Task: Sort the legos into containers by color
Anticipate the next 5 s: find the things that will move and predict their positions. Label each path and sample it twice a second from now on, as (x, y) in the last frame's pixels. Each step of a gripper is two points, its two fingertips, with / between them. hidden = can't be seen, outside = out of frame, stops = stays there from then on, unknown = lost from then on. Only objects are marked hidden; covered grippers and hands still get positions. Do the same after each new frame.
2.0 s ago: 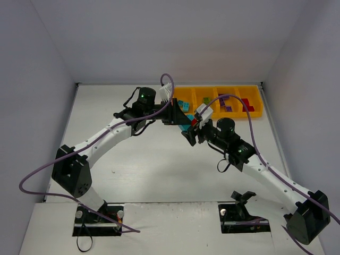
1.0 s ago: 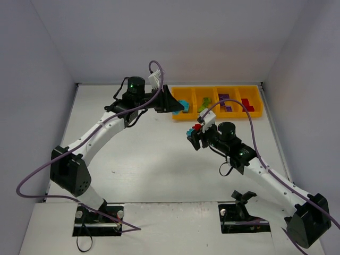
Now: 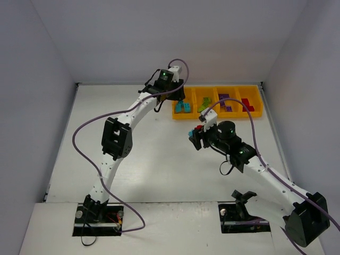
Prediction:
small teal lego brick: (192, 133) (191, 130) (189, 126) (187, 125) (184, 122) (181, 120) (181, 120) (180, 119) stops
red lego brick: (199, 128) (198, 125) (196, 120) (194, 119) (191, 115) (188, 112) (188, 112) (185, 111) stops
robot's left gripper: (178, 97)/(184, 98) (175, 102)/(186, 103) (179, 110)/(187, 112) (183, 119)/(190, 119) (182, 120)/(189, 120) (183, 116)/(186, 116) (182, 116)/(185, 117) (180, 116)/(183, 116) stops
robot's right gripper: (190, 137)/(200, 130) (190, 135)/(200, 127) (187, 130)/(197, 121) (185, 129)/(194, 119) (181, 125)/(189, 115) (178, 123)/(187, 112) (178, 123)/(188, 111) stops

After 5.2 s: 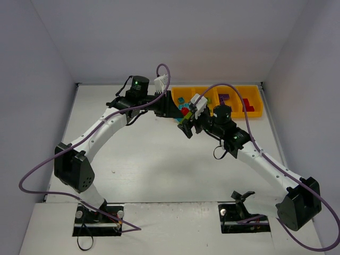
small teal lego brick: (179, 117) (180, 117) (181, 116) (181, 115) (179, 107) hidden hidden (178, 103) (177, 104) hidden hidden
red lego brick: (184, 111) (185, 110) (186, 110) (187, 110) (193, 119) (196, 122) (198, 122) (197, 122) (194, 118) (192, 117) (191, 117)
lime green lego brick: (185, 118) (186, 117) (188, 116) (189, 116) (194, 124) (197, 127) (198, 127) (197, 127) (195, 124) stops
robot's left gripper: (180, 115)/(183, 116) (180, 115)/(183, 116) (178, 115)/(185, 116) (180, 115)/(183, 115) (179, 112)/(182, 112) (175, 93)/(179, 93) (176, 94)/(180, 94) (174, 94)/(184, 95) (178, 96)/(186, 97) (182, 111)/(189, 111) (187, 114)/(194, 115)
robot's right gripper: (178, 125)/(190, 111) (179, 124)/(188, 113) (180, 123)/(189, 112) (181, 123)/(190, 112) (187, 131)/(196, 121) (191, 134)/(200, 124) (192, 134)/(201, 125) (191, 134)/(201, 125) (189, 131)/(199, 121) (187, 131)/(195, 120) (186, 131)/(195, 120)

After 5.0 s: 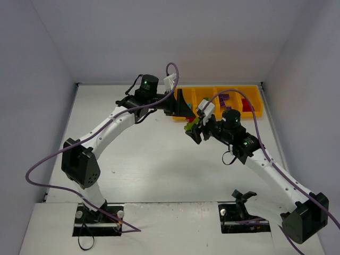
red lego brick: (191, 117) (191, 117) (190, 118) (190, 118) (186, 115) (181, 110) (170, 117) (163, 121) (162, 122) (165, 123) (169, 123)
lime green lego brick: (192, 124) (191, 124) (191, 125) (191, 125) (194, 126) (197, 126) (205, 109) (204, 107) (203, 103) stops
robot's left gripper: (188, 115)/(194, 115) (190, 115)/(193, 116) (190, 120)/(195, 120) (190, 120)/(195, 120) (190, 119)/(193, 119) (181, 110)/(184, 110) (168, 117)/(172, 117) (161, 122)/(165, 122) (159, 122)/(164, 123) (162, 121)/(166, 125) (168, 118)/(171, 124)
robot's right gripper: (186, 131)/(195, 120) (186, 131)/(194, 120) (186, 132)/(194, 121) (186, 132)/(194, 121) (186, 132)/(194, 121) (190, 138)/(199, 127) (200, 107)/(212, 104) (198, 97)/(209, 97) (196, 95)/(212, 96) (188, 93)/(201, 92) (170, 118)/(178, 116)

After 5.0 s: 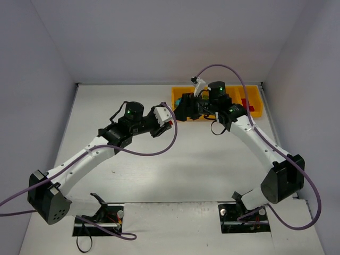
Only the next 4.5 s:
red lego brick: (169, 123) hidden hidden (203, 104) (238, 101) (245, 103) stops
robot's left gripper: (168, 119)/(171, 125) (171, 116)/(174, 121) (172, 115)/(175, 121) (151, 112)/(167, 123) (122, 127)/(142, 128) (116, 134)/(136, 132) (111, 132)/(131, 128) (99, 130)/(121, 126) (93, 138)/(115, 134) (94, 144)/(115, 141)
robot's right gripper: (170, 117)/(179, 114) (168, 119)/(175, 117) (171, 119)/(173, 119) (207, 99)/(211, 100) (245, 95)/(248, 97) (243, 90)/(255, 95) (246, 72)/(265, 80) (243, 102)/(265, 109) (244, 117)/(267, 122) (242, 123)/(265, 127)

